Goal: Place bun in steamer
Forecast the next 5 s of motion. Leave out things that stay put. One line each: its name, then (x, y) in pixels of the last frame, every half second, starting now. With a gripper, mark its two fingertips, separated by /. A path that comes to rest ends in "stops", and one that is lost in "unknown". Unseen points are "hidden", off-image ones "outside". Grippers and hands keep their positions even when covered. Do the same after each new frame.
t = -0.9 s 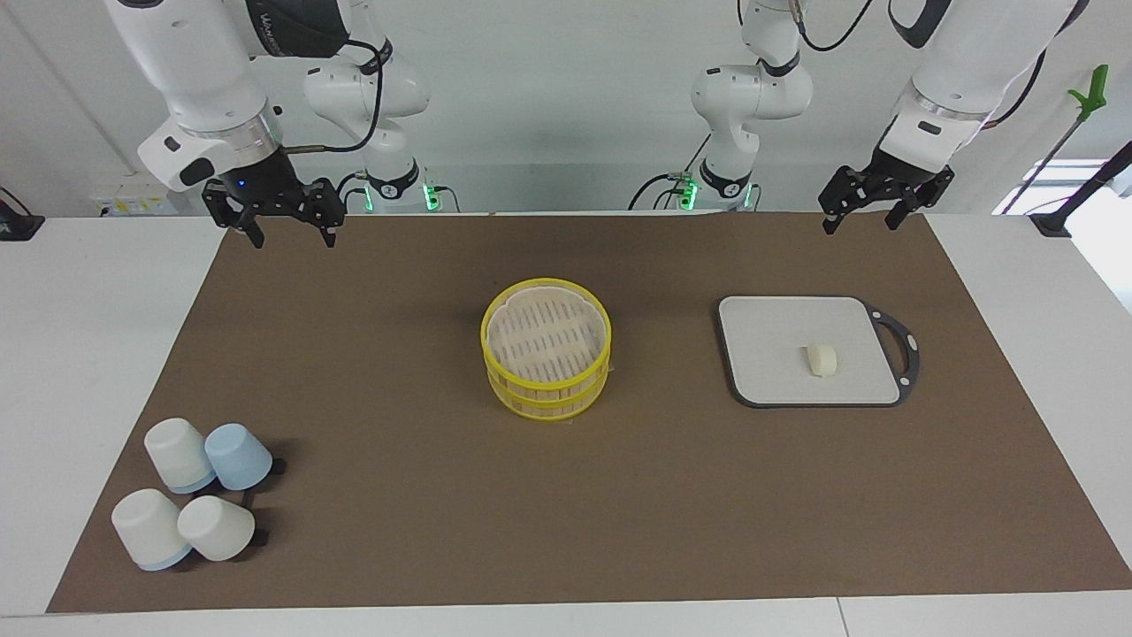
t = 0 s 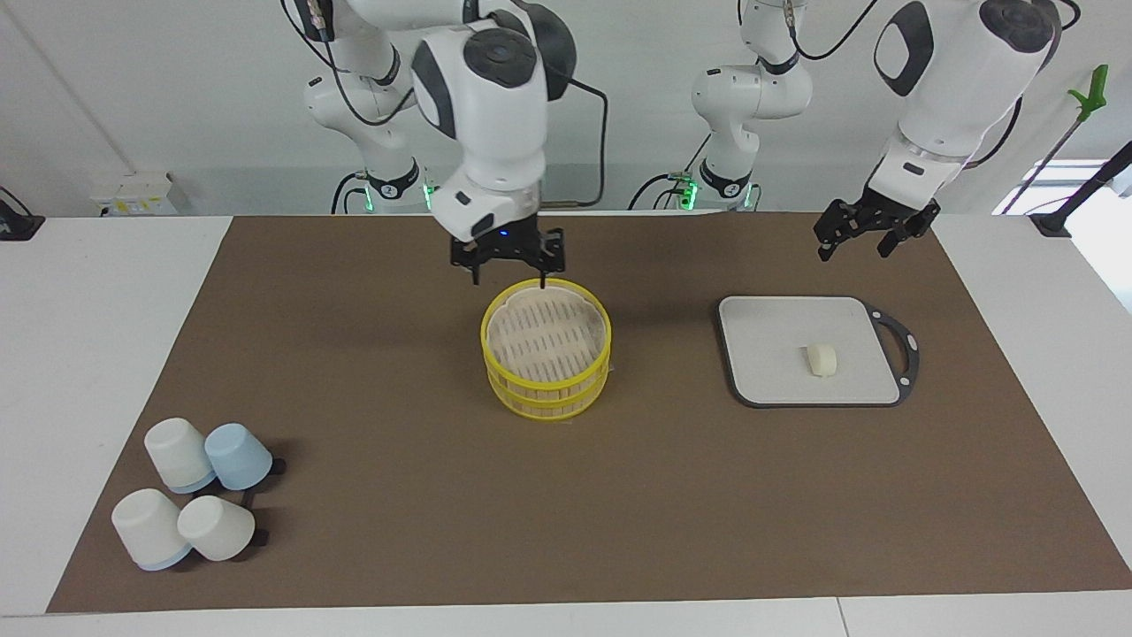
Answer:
yellow-rimmed steamer lid: (547, 338) (547, 338) (547, 338) (547, 338) (547, 338) (545, 337) (438, 347) (296, 355) (266, 352) (282, 350) (299, 349)
small white bun: (821, 359) (821, 359) (823, 361) (824, 362) (828, 360) (828, 339) (800, 302) (702, 301) (574, 328) (568, 344) (564, 354)
robot's left gripper: (827, 257)/(882, 253) (826, 321)/(875, 319) (810, 354)/(858, 355) (811, 364)/(841, 365) (821, 364)/(832, 364) (819, 337)/(831, 337) (795, 300)/(807, 298) (692, 303)/(704, 301) (563, 337)/(575, 336) (554, 358)/(571, 356) (551, 348)/(599, 341)
robot's right gripper: (480, 282)/(540, 286) (562, 328)/(616, 330) (578, 333)/(631, 333) (582, 330)/(629, 327) (596, 330)/(627, 327) (603, 329)/(608, 329) (531, 327)/(537, 326) (359, 334)/(365, 333) (348, 326)/(354, 324) (363, 324)/(369, 322) (375, 326)/(380, 325)

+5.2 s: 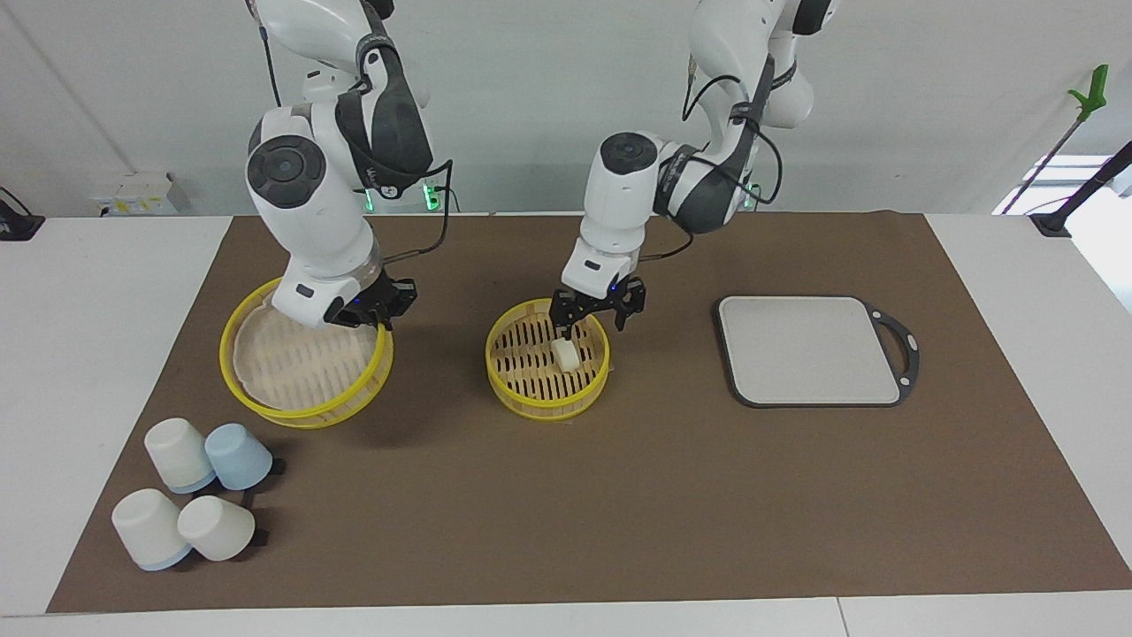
yellow-rimmed steamer lid: (306, 350) (499, 329) (550, 333) stops
robot's left gripper: (583, 334)/(631, 323) (763, 290)/(815, 281) (820, 265)/(875, 258) (820, 248)/(876, 242) stops
robot's right gripper: (391, 330)/(397, 328) (568, 317)/(574, 316) (612, 329)/(617, 329) (606, 335)/(611, 335) (605, 335)/(610, 334) (605, 334)/(610, 334) (587, 336)/(619, 335) (556, 326)/(610, 326) (391, 263)/(455, 261) (260, 222)/(326, 220) (253, 233)/(317, 232)

